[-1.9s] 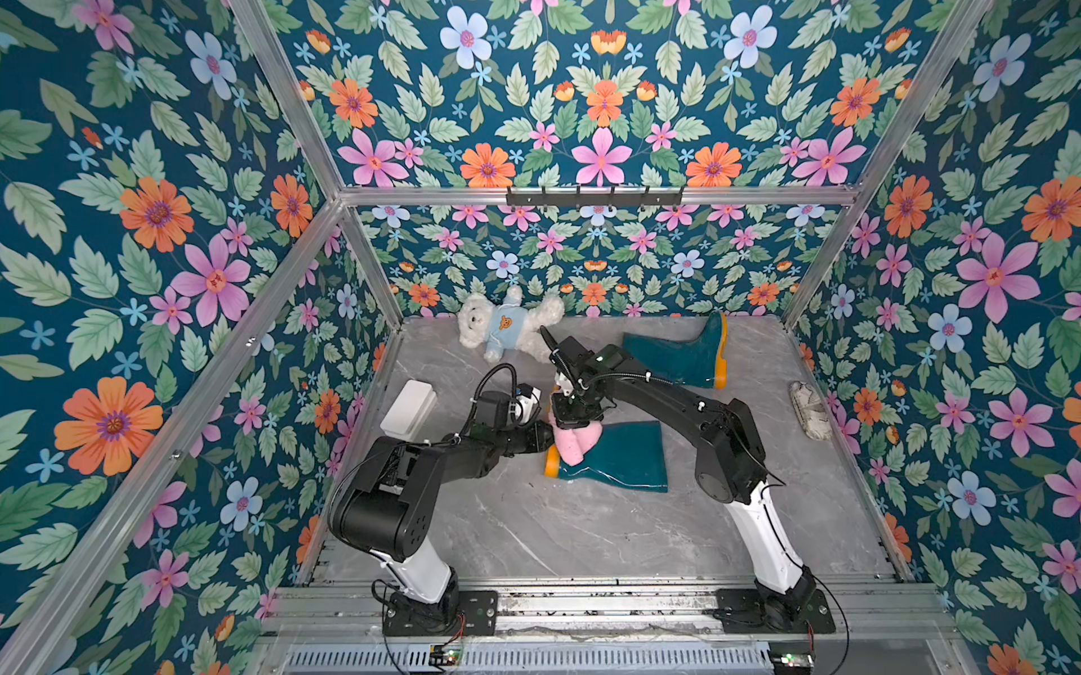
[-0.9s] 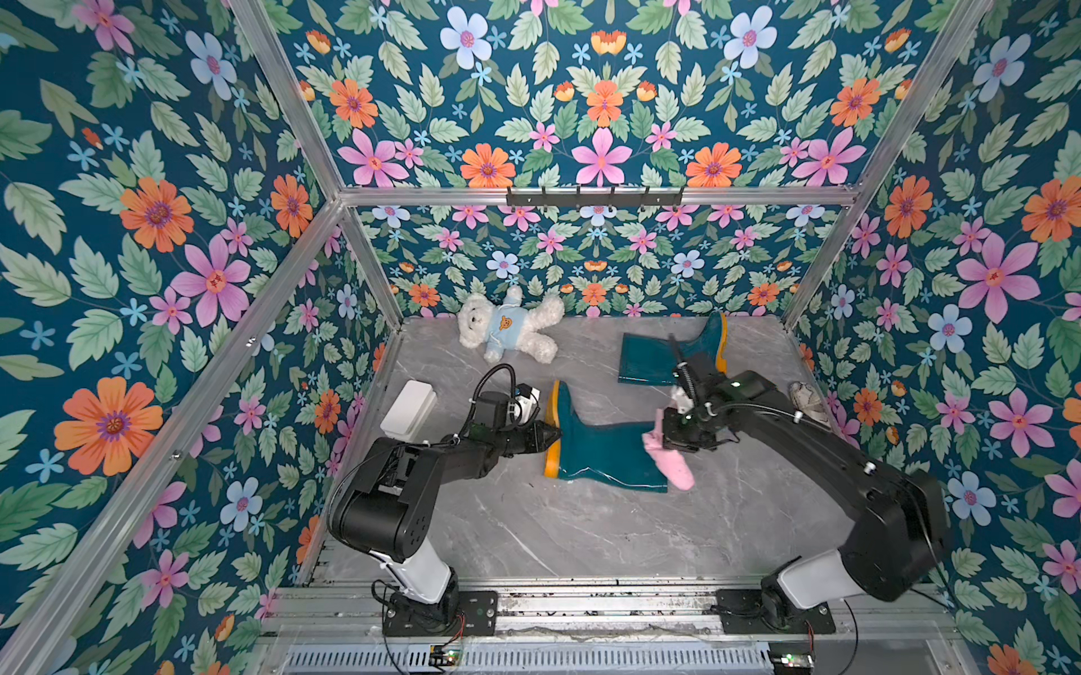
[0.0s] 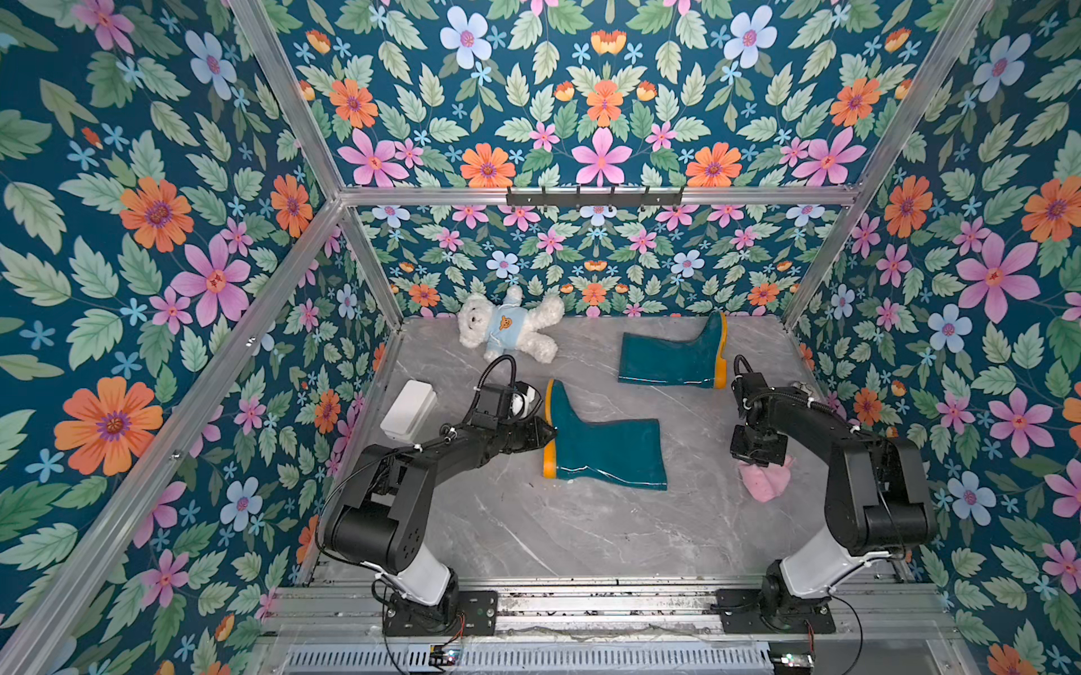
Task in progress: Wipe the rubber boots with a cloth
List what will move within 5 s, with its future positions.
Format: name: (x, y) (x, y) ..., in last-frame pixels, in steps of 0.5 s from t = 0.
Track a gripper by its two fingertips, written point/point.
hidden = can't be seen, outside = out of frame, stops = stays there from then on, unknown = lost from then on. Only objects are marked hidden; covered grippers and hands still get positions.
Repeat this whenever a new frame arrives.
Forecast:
teal rubber boot with yellow sole: (598, 444) (578, 439) (578, 439) (578, 439) (567, 432) (549, 420) (506, 405) (467, 391) (451, 386) stops
robot's left gripper: (545, 435)/(553, 433) (513, 421)/(528, 418) (571, 419)/(589, 425) (630, 470)/(639, 488) (627, 470)/(634, 487) (598, 448)/(598, 448) (507, 411)/(507, 411) (454, 394)/(454, 394) (417, 399)/(433, 394) (400, 394)/(431, 382) (398, 366)/(435, 354)
robot's right gripper: (754, 463)/(757, 464) (736, 424)/(781, 439) (755, 404)/(804, 422) (757, 416)/(805, 436) (755, 419)/(802, 441) (751, 418)/(797, 439) (746, 413)/(790, 436) (743, 412)/(785, 435) stops

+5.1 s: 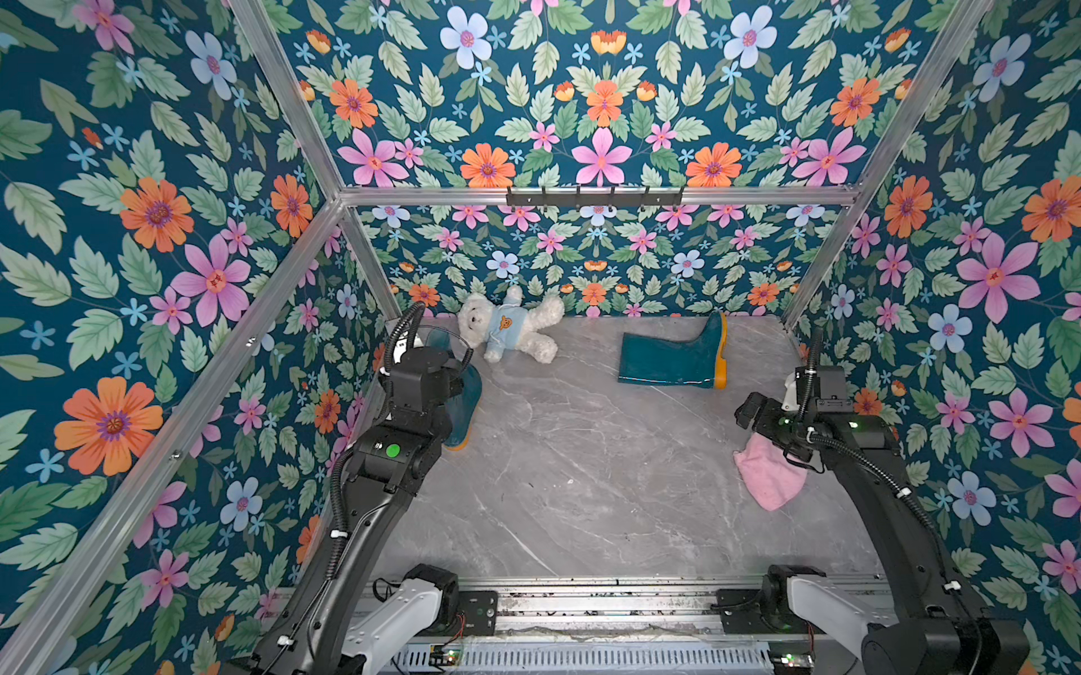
teal rubber boot with yellow sole: (679, 356) (679, 356) (679, 356) (679, 356) (679, 356) (679, 356) (669, 374) (644, 420) (617, 465) (608, 471) (606, 471)
robot's left gripper: (404, 362)/(442, 351) (526, 356)/(560, 363) (606, 368)/(633, 370) (610, 375)/(633, 371) (610, 390)/(626, 379) (621, 380)/(633, 370) (625, 383)/(626, 382) (604, 454)/(605, 454) (552, 505)/(553, 504) (528, 495)/(551, 491) (500, 474)/(530, 466)
robot's right gripper: (737, 412)/(778, 435) (727, 409)/(767, 431) (726, 410)/(766, 432) (725, 409)/(765, 430) (726, 411)/(766, 431) (727, 412)/(768, 431) (729, 410)/(770, 429) (735, 406)/(776, 427) (722, 420)/(764, 439) (724, 433)/(769, 452) (738, 449)/(782, 470)

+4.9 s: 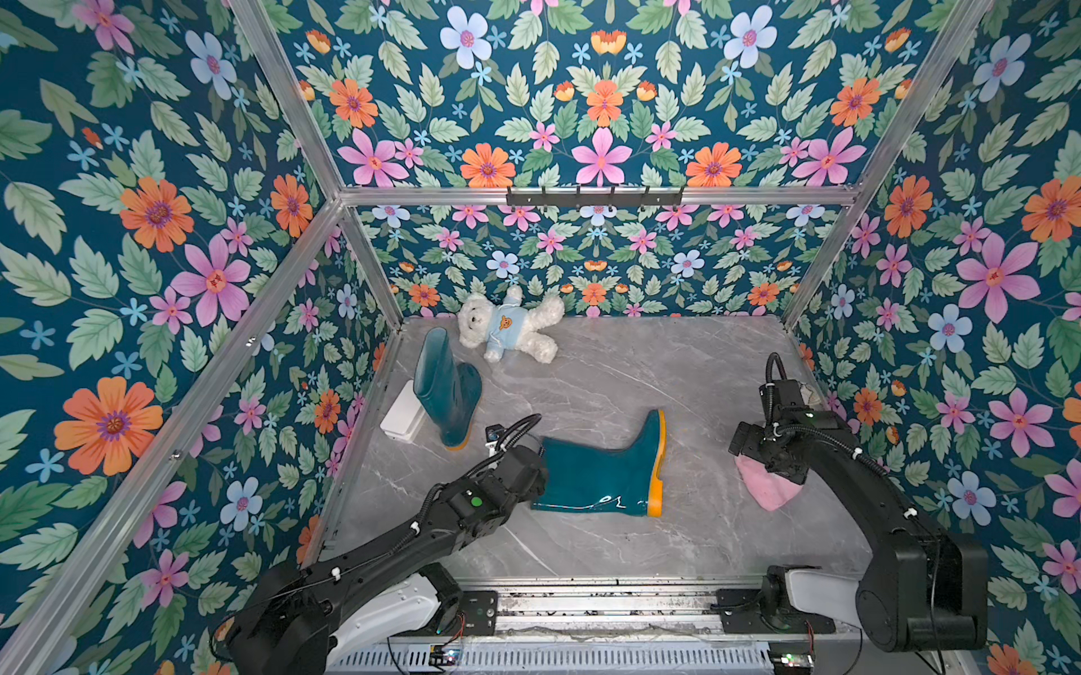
pink cloth: (770, 469) (770, 469) (759, 473) (739, 452) (692, 429) (608, 438) (580, 447) (618, 458) (650, 441) (576, 471) (619, 481)
robot's left gripper: (503, 476)/(534, 468) (518, 460)/(543, 453) (531, 475)/(548, 471) (541, 478)/(541, 478) (539, 487)/(539, 487) stops
robot's right gripper: (737, 449)/(781, 470) (737, 454)/(776, 472) (749, 464)/(752, 465) (747, 456)/(750, 458) (682, 425)/(685, 426) (593, 434)/(596, 433) (549, 456)/(551, 455) (608, 461)/(611, 461) (648, 445)/(651, 445) (552, 480)/(555, 479) (632, 484)/(635, 483)

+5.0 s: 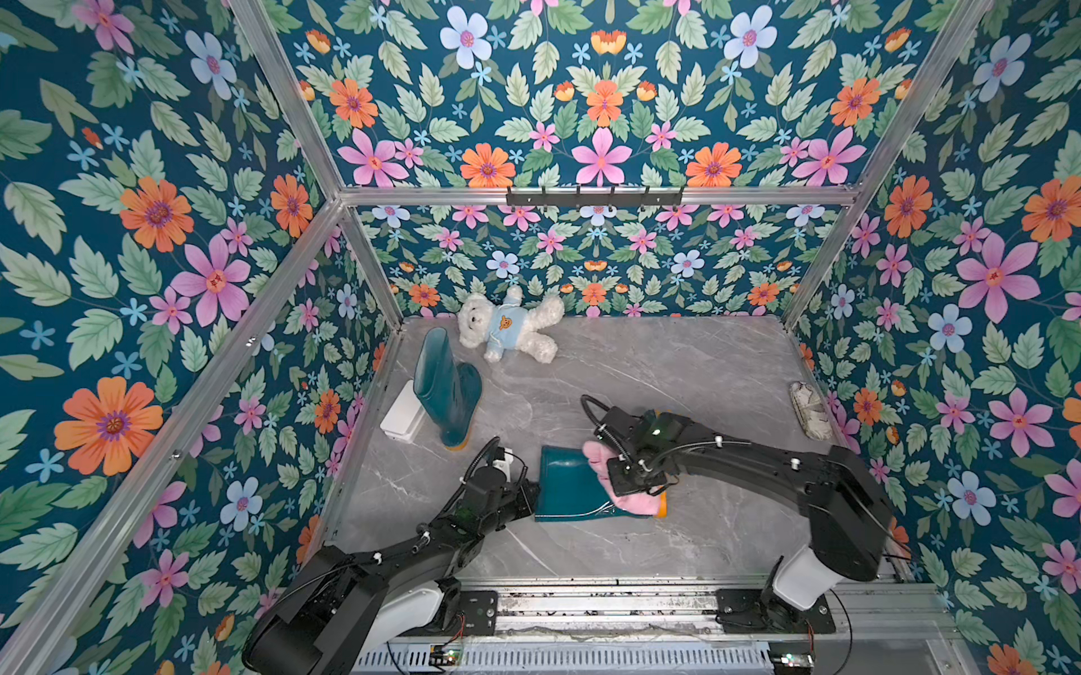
pink cloth: (622, 481) (579, 488) (575, 493) (665, 488) (559, 505) (584, 508) (651, 502) (644, 492) (641, 453) (647, 415) (649, 423)
robot's right gripper: (624, 485)/(627, 484) (620, 480)/(623, 479) (562, 504)/(564, 503) (664, 493)/(667, 493) (550, 505)/(553, 504) (585, 513)/(588, 513) (661, 494)/(665, 493) (627, 497)/(630, 496) (633, 453)/(636, 453) (644, 415)/(647, 415) (645, 431)/(647, 431)

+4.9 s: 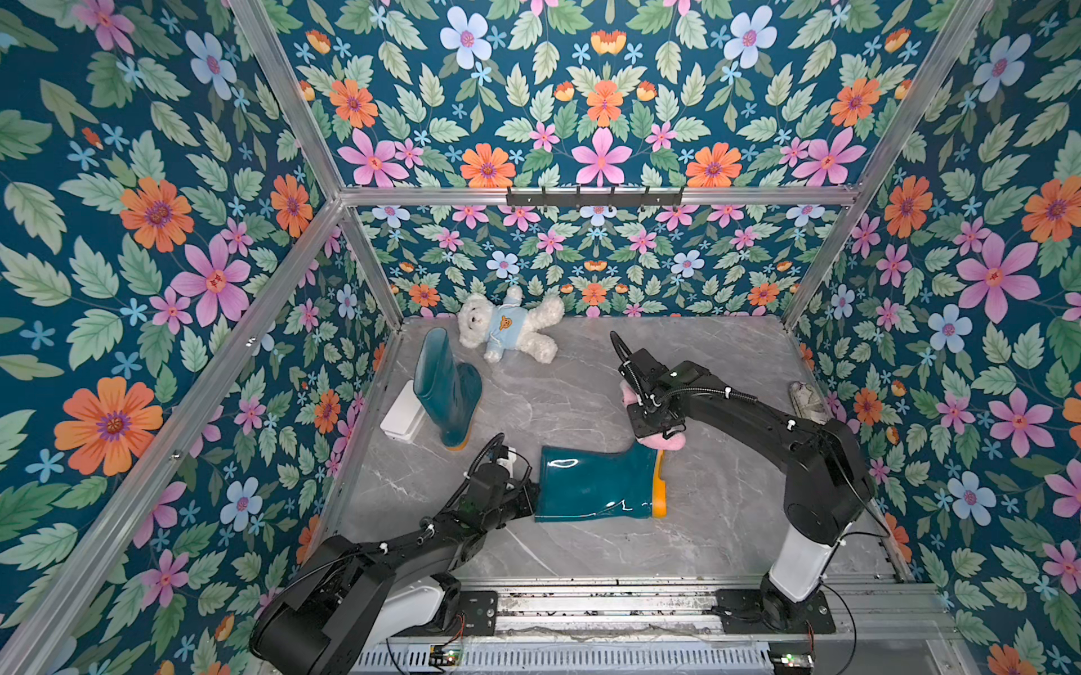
pink cloth: (652, 418) (635, 442) (633, 483) (700, 454) (738, 443) (748, 448) (759, 444) stops
teal rubber boot with yellow sole: (608, 474) (608, 474) (608, 473) (606, 464) (571, 431) (614, 428) (631, 449) (635, 464) (635, 464) (640, 468) (655, 478)
robot's left gripper: (537, 488)/(537, 488) (538, 488)/(538, 488) (538, 487)/(538, 487) (543, 442)/(543, 442) (545, 395)/(545, 395) (664, 469)/(664, 469) (708, 477)/(708, 477) (602, 424)/(620, 426) (543, 427)/(561, 426) (559, 427)/(576, 426) (581, 452)/(596, 453)
robot's right gripper: (647, 426)/(649, 425) (632, 457)/(634, 457) (618, 513)/(621, 512) (698, 447)/(701, 448) (727, 447)/(730, 448) (734, 455)/(737, 456) (758, 443)/(761, 444) (751, 446)/(754, 447) stops

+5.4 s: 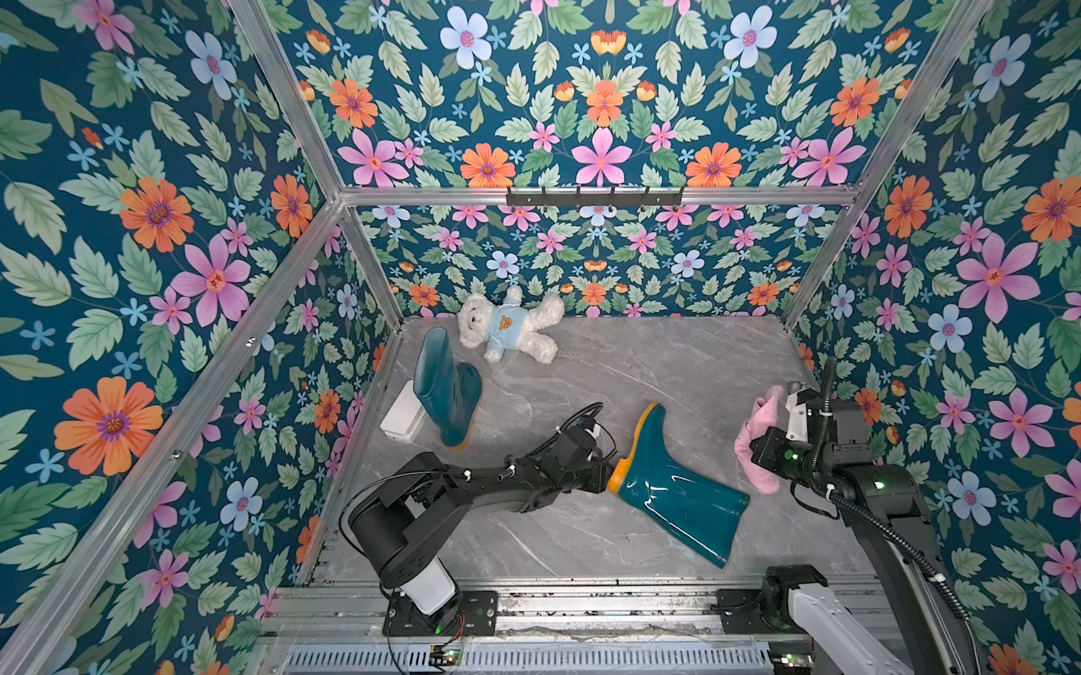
pink cloth: (762, 440) (760, 437) (756, 439) (731, 438) (690, 435) (670, 441) (693, 467) (738, 494) (746, 502) (732, 475) (717, 444)
robot's left gripper: (597, 468)/(613, 471) (599, 464)/(616, 468) (619, 425)/(637, 427) (639, 416)/(656, 419) (630, 432)/(645, 435) (633, 435)/(644, 438) (638, 438)/(648, 440) (638, 438)/(648, 440) (640, 439)/(649, 441) (637, 442)/(640, 443) (619, 451)/(622, 451)
robot's right gripper: (751, 443)/(754, 444) (749, 440)/(752, 442) (748, 439)/(751, 440) (728, 454)/(731, 455) (654, 434)/(657, 435) (650, 438)/(652, 439) (684, 469)/(687, 470) (733, 499)/(736, 501) (739, 507)/(742, 509) (730, 506)/(733, 508) (703, 459)/(706, 460)

